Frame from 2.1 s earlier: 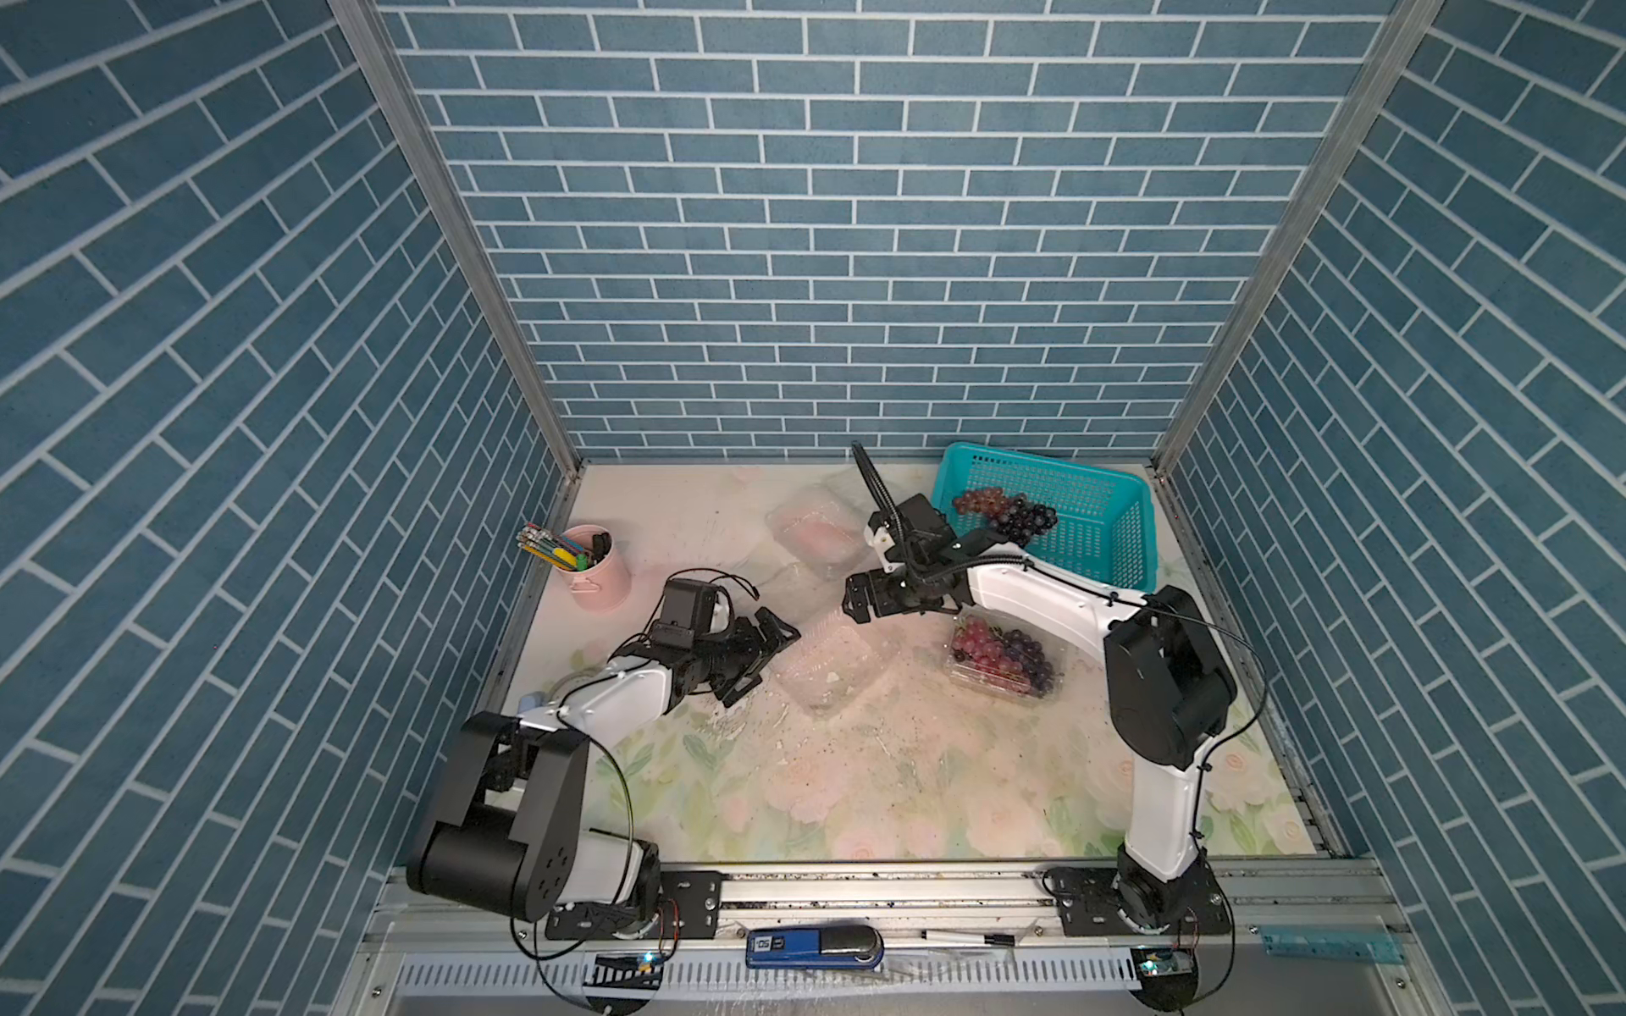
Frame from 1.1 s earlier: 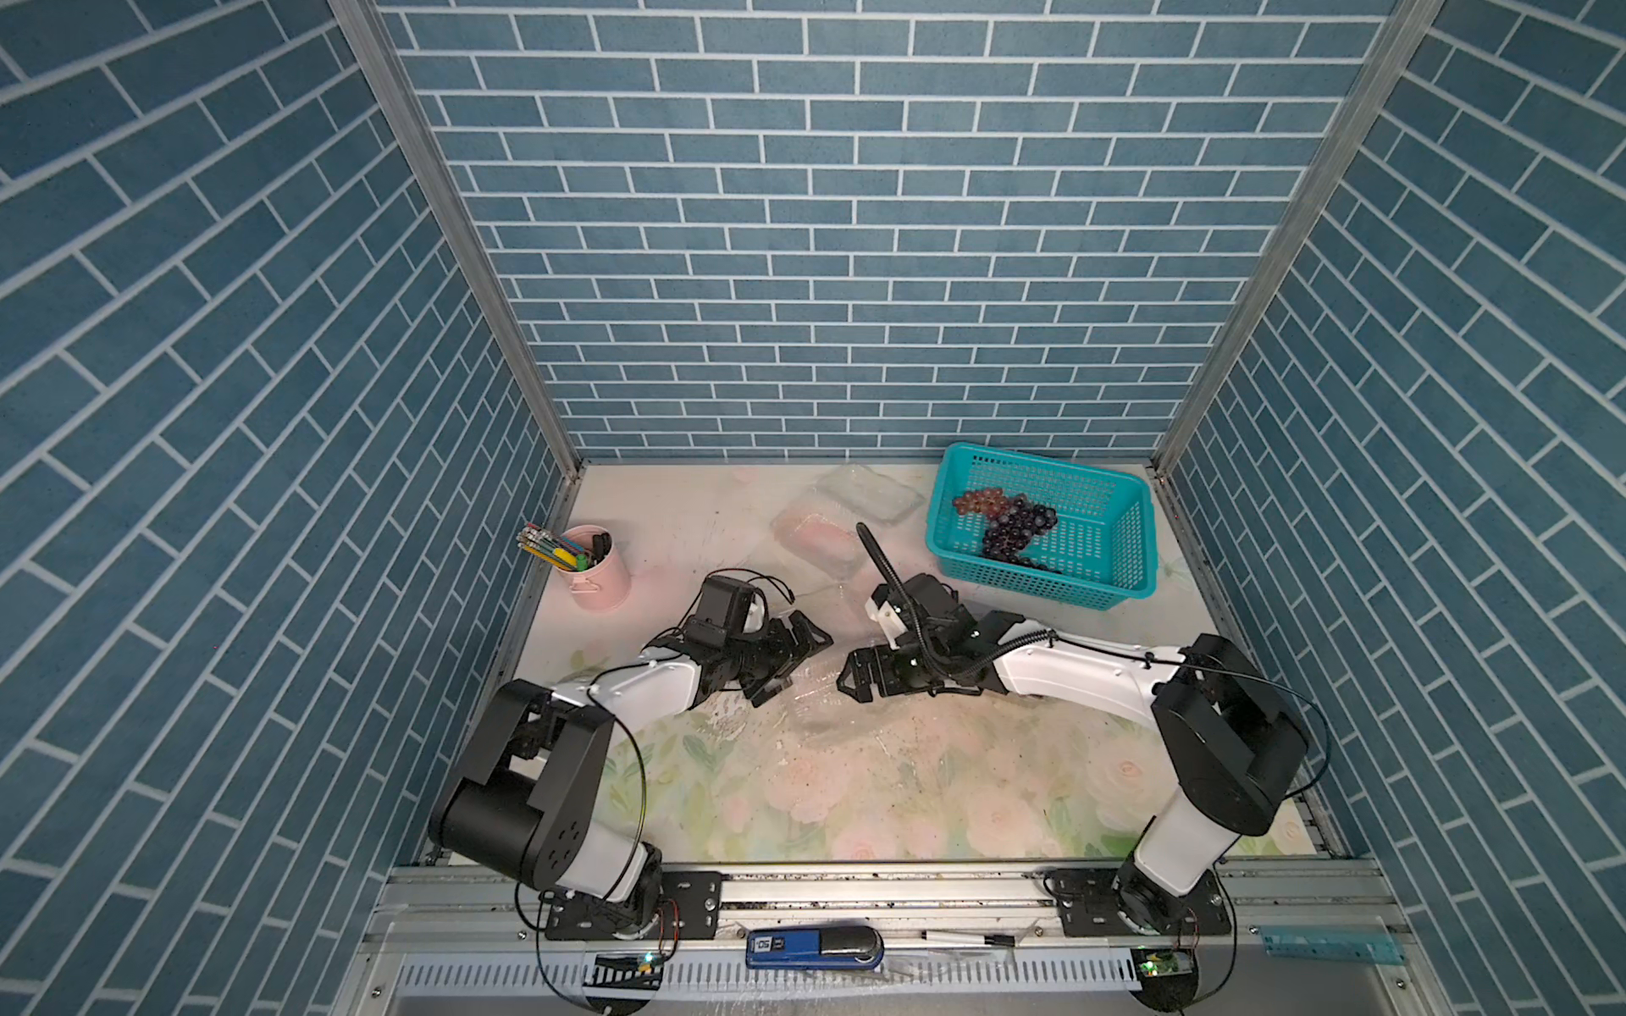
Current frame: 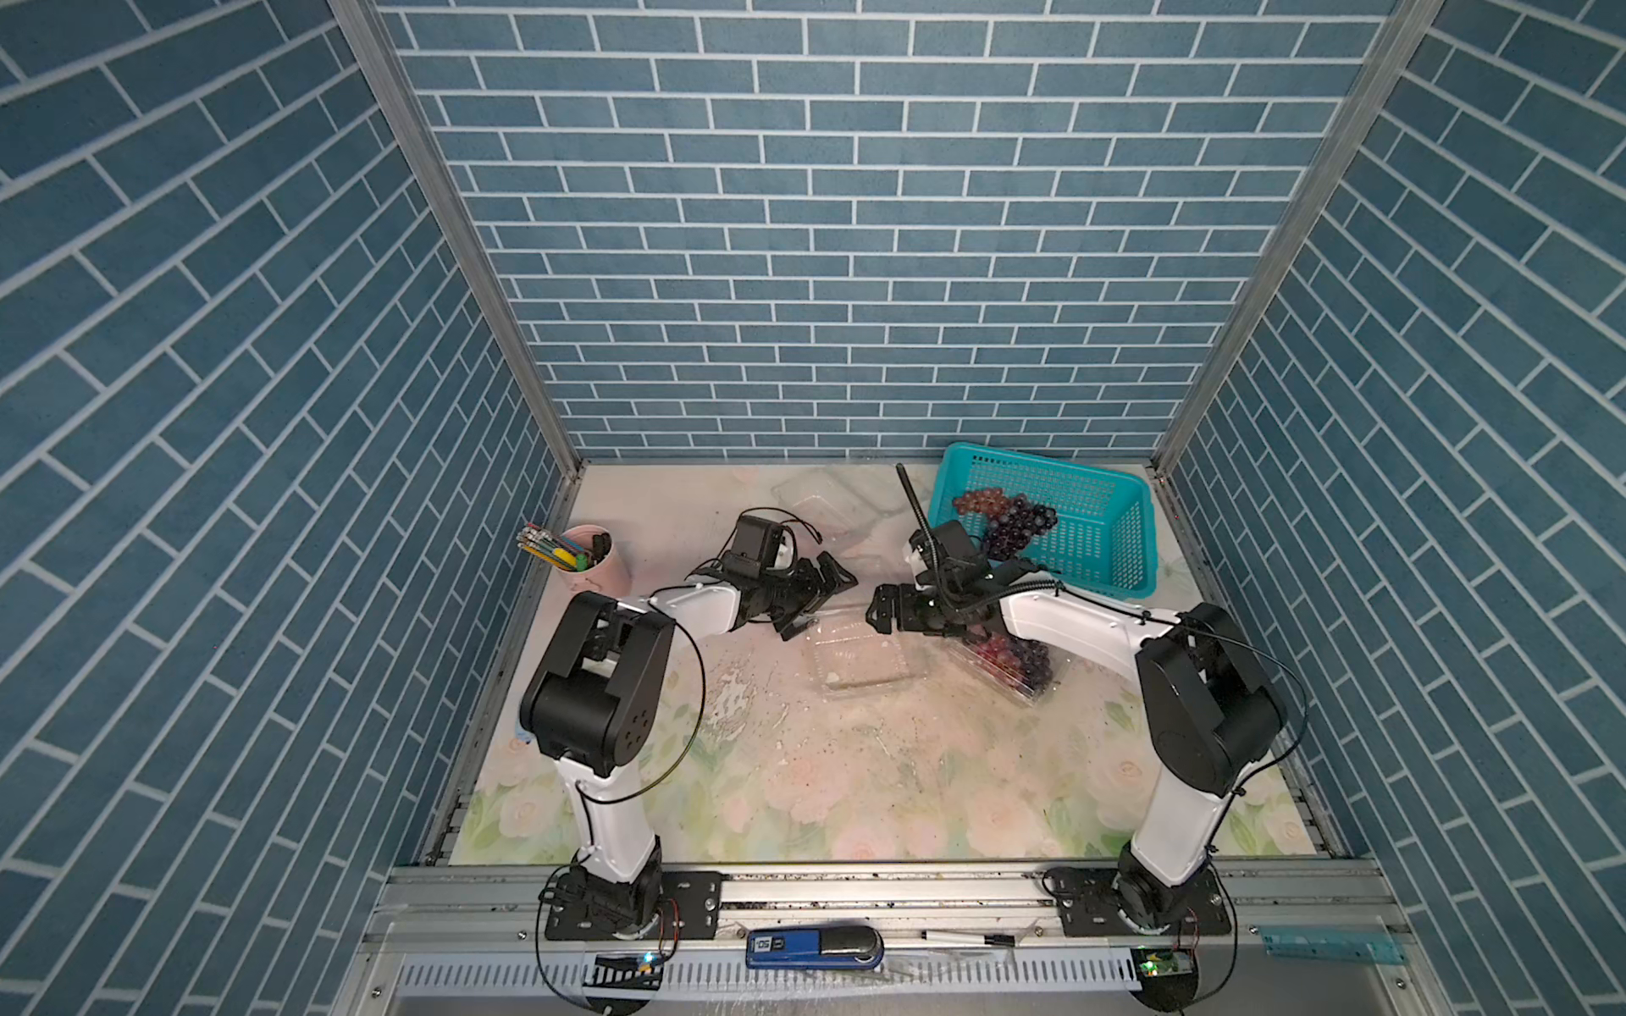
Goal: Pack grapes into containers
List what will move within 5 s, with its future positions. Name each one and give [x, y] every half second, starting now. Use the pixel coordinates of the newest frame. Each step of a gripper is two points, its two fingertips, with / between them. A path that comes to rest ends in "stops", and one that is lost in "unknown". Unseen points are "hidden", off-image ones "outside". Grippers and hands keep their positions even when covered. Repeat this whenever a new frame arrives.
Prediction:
dark grape bunch: [1026, 521] [1026, 521] [1026, 521] [1026, 521] [1031, 527] [1045, 535] stops
robot's left gripper: [819, 617]/[856, 581] [776, 618]/[816, 582] [824, 539]/[870, 518] [878, 527]/[924, 508] [885, 528]/[928, 507] stops
robot's right gripper: [867, 618]/[919, 621] [889, 591]/[945, 587] [1009, 480]/[1069, 495] [959, 478]/[1004, 497] [960, 503]/[1006, 522] [1009, 520]/[1058, 542] [1031, 506]/[1085, 525] [994, 493]/[1044, 505] [977, 494]/[1022, 509] [956, 498]/[997, 515] [973, 495]/[1020, 508]

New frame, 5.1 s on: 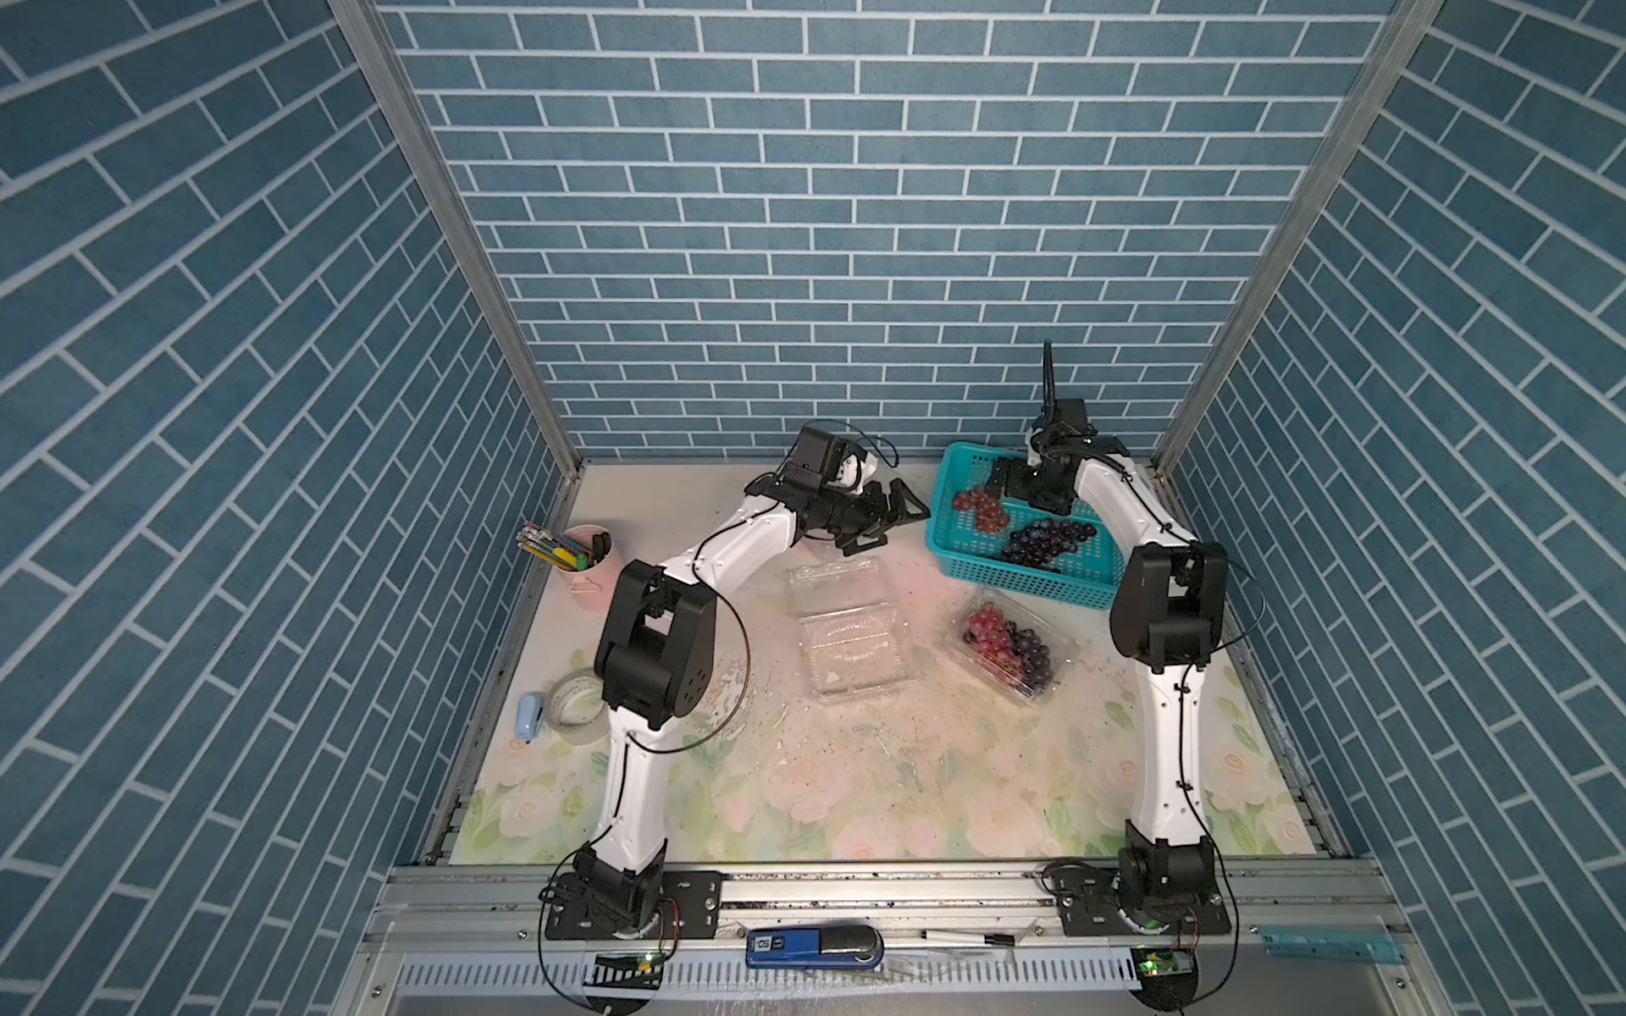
red grape bunch: [981, 508] [981, 510] [978, 511] [978, 508] [997, 487] [953, 523] [871, 605] [847, 641] [855, 651] stops
robot's left gripper: [887, 537]/[927, 512] [887, 539]/[927, 514] [886, 539]/[926, 513] [884, 544]/[924, 518] [879, 535]/[920, 510] [852, 559]/[891, 533] [787, 596]/[818, 562] [780, 606]/[810, 571] stops
robot's right gripper: [983, 490]/[1031, 502] [973, 513]/[1015, 517] [973, 515]/[994, 517] [972, 508]/[983, 511] [982, 480]/[993, 484] [943, 525]/[955, 526] [868, 611]/[879, 607] [843, 652]/[854, 647] [852, 662]/[865, 655] [869, 658]/[885, 646] [873, 654]/[897, 637]

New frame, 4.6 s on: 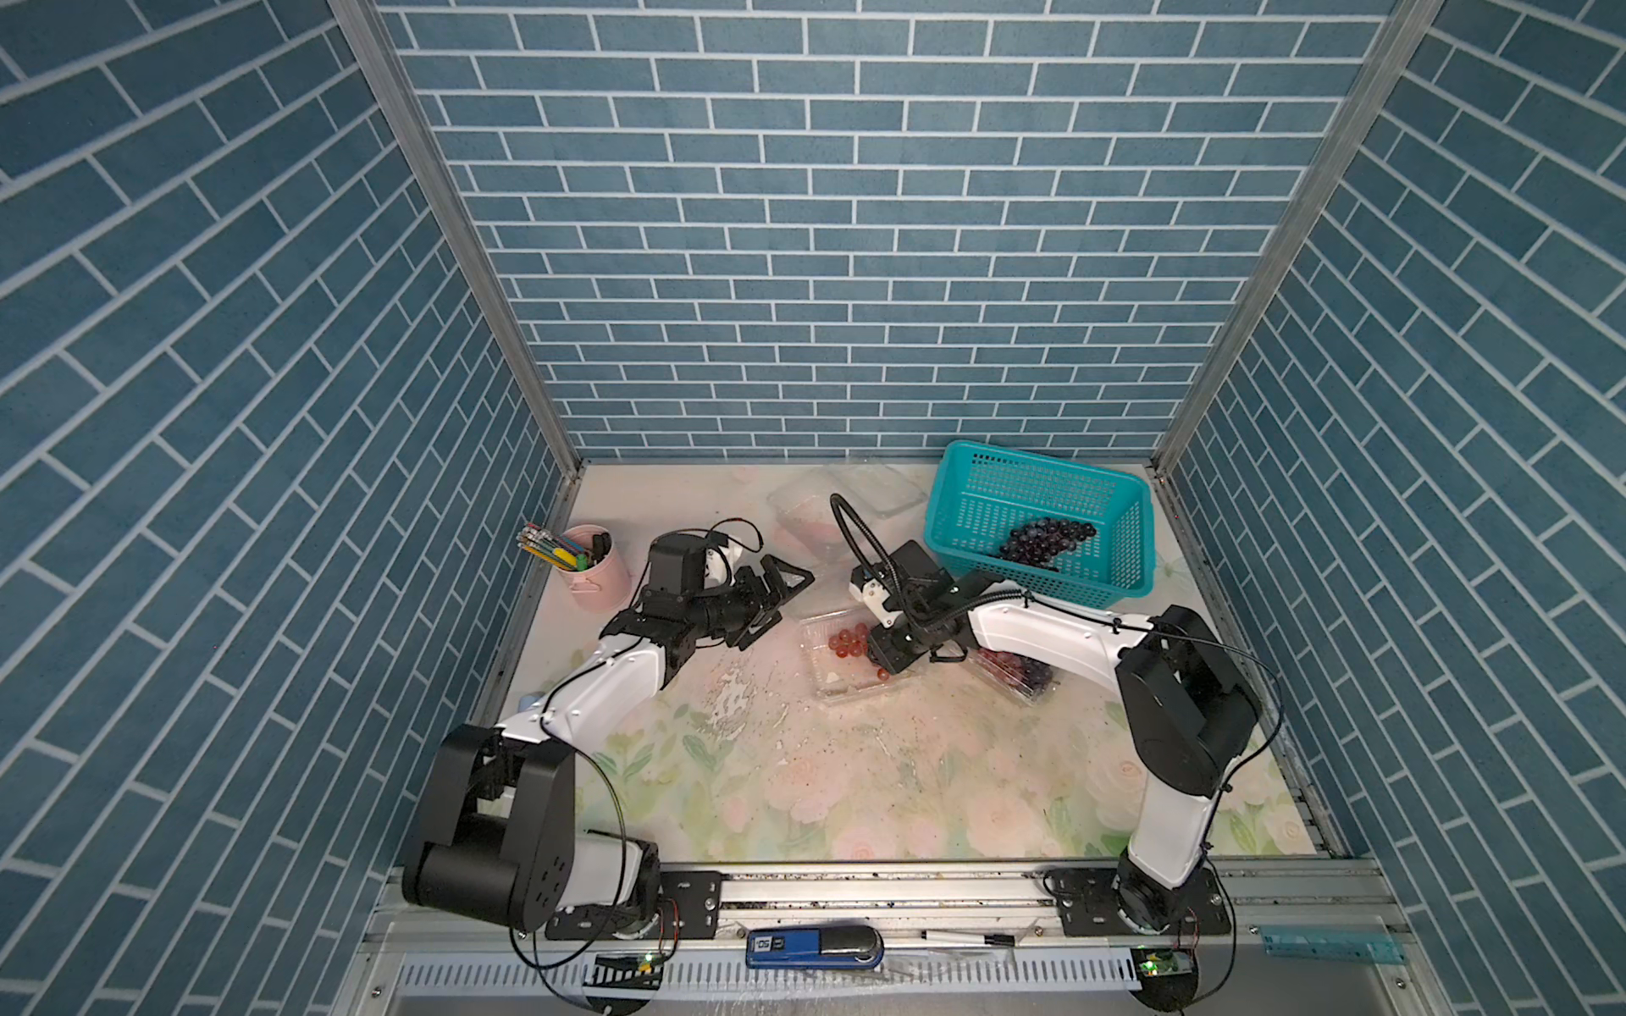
dark grape bunch: [1039, 544] [1039, 544] [1039, 544] [1037, 544] [1032, 544] [1027, 542] [1024, 542] [1018, 545] [1005, 540] [990, 529] [978, 521]
robot's left gripper: [782, 614]/[813, 578] [783, 611]/[814, 575] [826, 548]/[860, 519] [908, 540]/[944, 514] [916, 550]/[951, 521] [914, 549]/[949, 519] [910, 550]/[945, 520] [910, 553]/[944, 523] [906, 554]/[939, 524] stops
robot's right gripper: [871, 657]/[888, 644] [873, 648]/[899, 630] [976, 515]/[1035, 516] [1032, 536]/[1084, 558] [1015, 558]/[1050, 573] [976, 533]/[1001, 545] [983, 524]/[1020, 538] [973, 545]/[1013, 569] [964, 527]/[999, 553] [959, 541]/[972, 550] [961, 511]/[969, 520]

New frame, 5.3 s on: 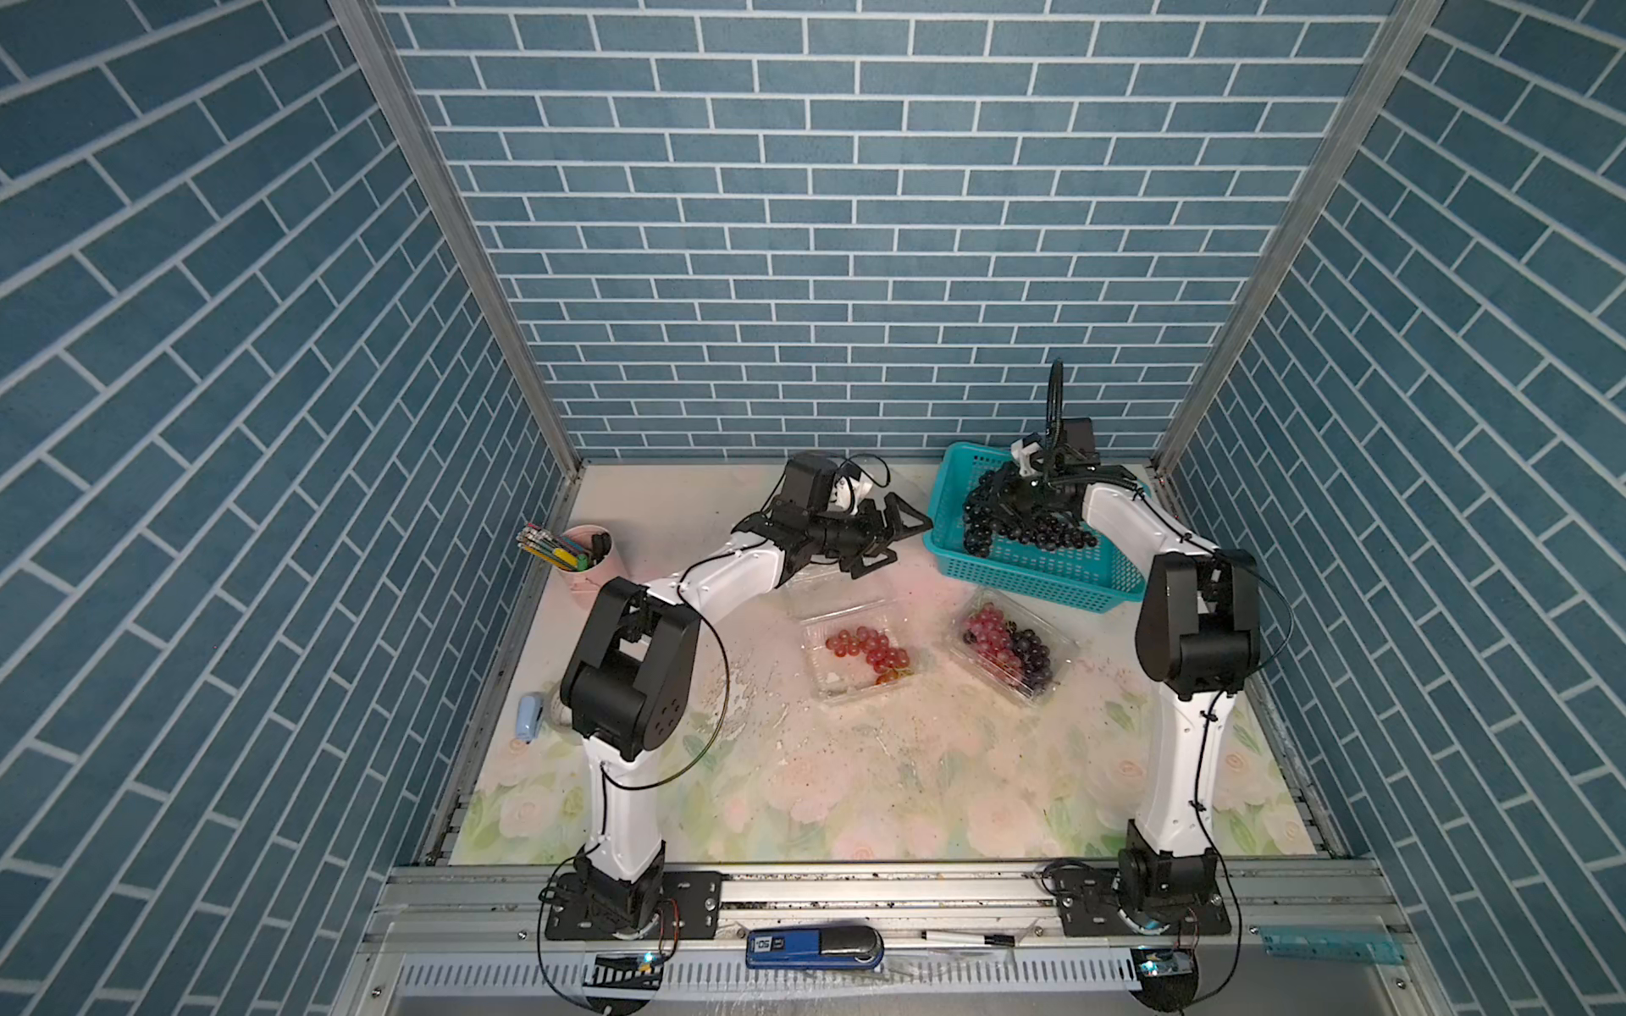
dark grape bunch: [983, 513] [999, 493] [963, 500] [921, 559] [878, 617] [863, 650] [866, 667] stops
robot's left gripper: [896, 554]/[930, 523] [886, 543]/[919, 513] [844, 552]/[874, 520] [783, 590]/[809, 554] [778, 608]/[803, 572] [777, 614]/[802, 578] [777, 615]/[802, 579] [777, 615]/[802, 579] [771, 617]/[796, 580] [771, 623]/[796, 586] [773, 634]/[797, 595]
robot's right gripper: [969, 496]/[977, 504] [981, 474]/[990, 482] [946, 484]/[955, 490] [873, 586]/[884, 589] [844, 618]/[856, 620] [833, 651]/[848, 651] [843, 653]/[869, 649] [856, 628]/[887, 621] [846, 633]/[881, 622] [864, 641]/[899, 627] [872, 640]/[907, 625]

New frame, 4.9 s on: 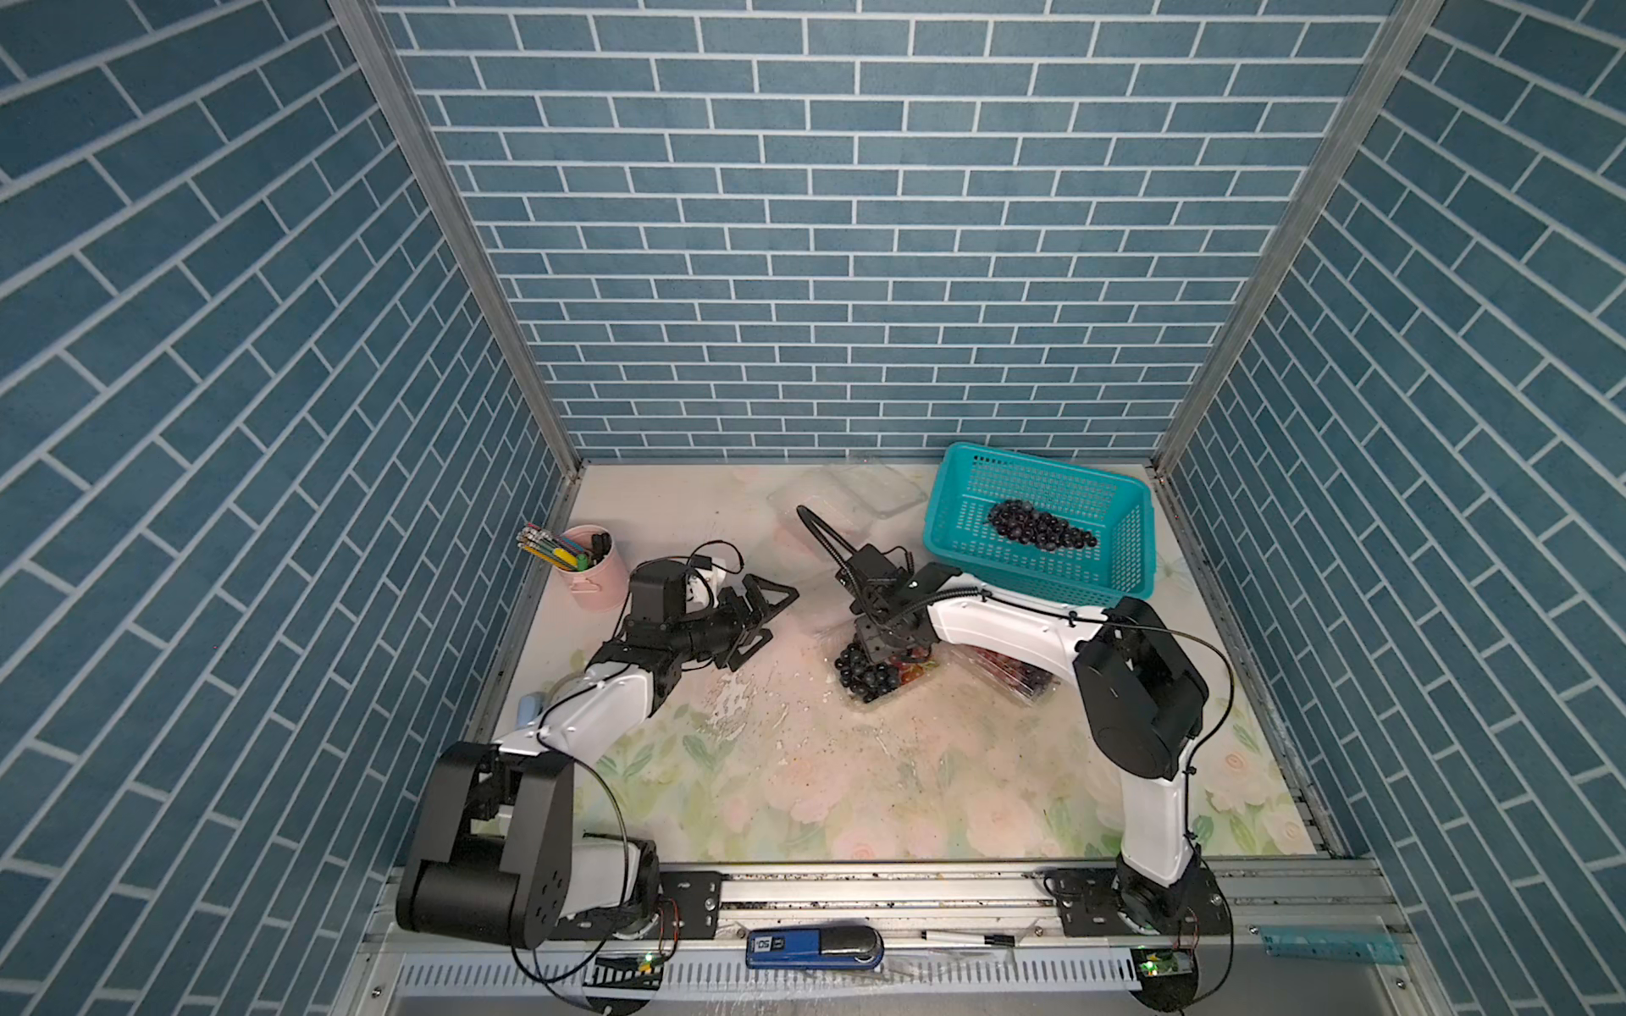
robot's left gripper: [772, 632]/[796, 594] [778, 639]/[803, 599] [805, 618]/[831, 580] [817, 607]/[841, 570] [818, 609]/[841, 572] [815, 620]/[839, 583] [784, 617]/[806, 578] [782, 614]/[806, 576] [795, 596]/[823, 563] [837, 603]/[870, 576] [858, 631]/[891, 603]
robot's right gripper: [872, 643]/[907, 628] [865, 625]/[914, 605] [880, 630]/[933, 623] [888, 612]/[940, 614] [886, 583]/[934, 590] [859, 582]/[903, 589] [826, 570]/[870, 573] [849, 569]/[894, 573] [901, 571]/[948, 580] [934, 591]/[977, 614] [920, 615]/[960, 640]

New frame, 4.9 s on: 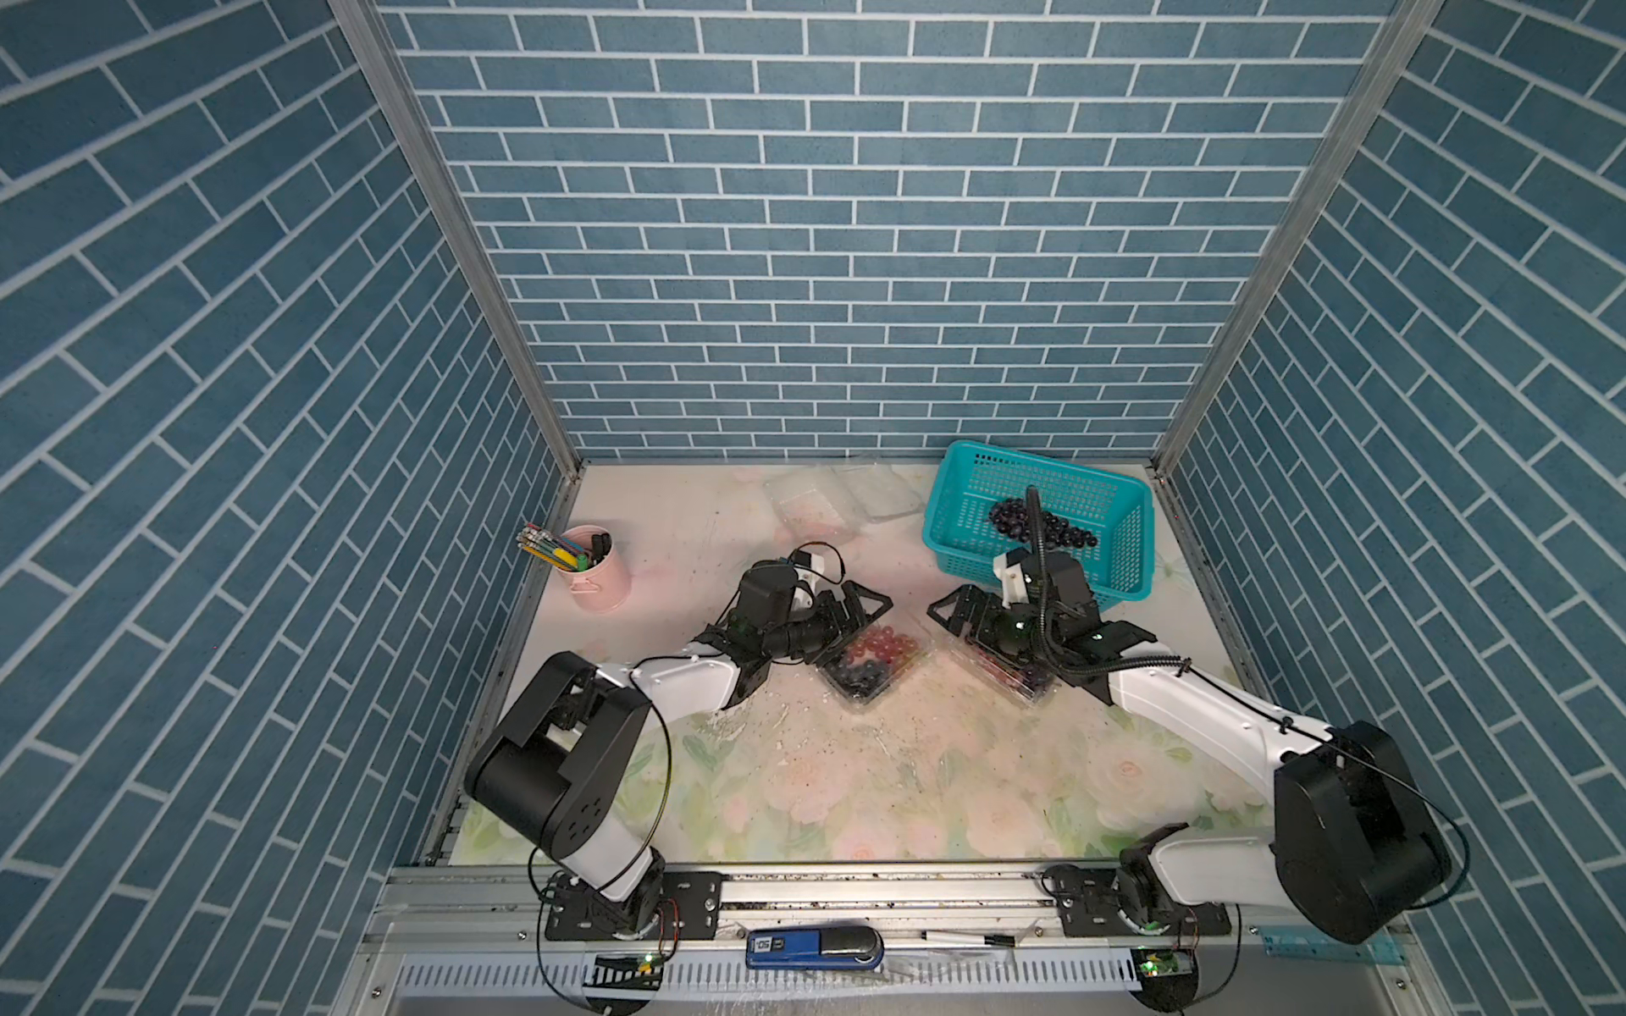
clear plastic clamshell container: [871, 655] [860, 661] [845, 659] [828, 652] [810, 646] stops
red grape bunch: [882, 648] [868, 646] [851, 641] [832, 635] [813, 628] stops
dark grape bunch: [854, 673] [848, 673] [837, 668] [823, 661] [810, 654] stops
robot's left gripper: [858, 632]/[891, 604] [852, 626]/[885, 598] [813, 623]/[845, 591] [793, 618]/[825, 586] stops
robot's right gripper: [930, 610]/[969, 636] [888, 637]/[927, 661] [852, 638]/[884, 659] [811, 592]/[838, 613] [845, 611]/[868, 632] [844, 547]/[858, 565] [831, 566]/[841, 579] [829, 566]/[837, 577] [820, 580]/[828, 588] [806, 559]/[813, 567] [808, 574]/[815, 582]

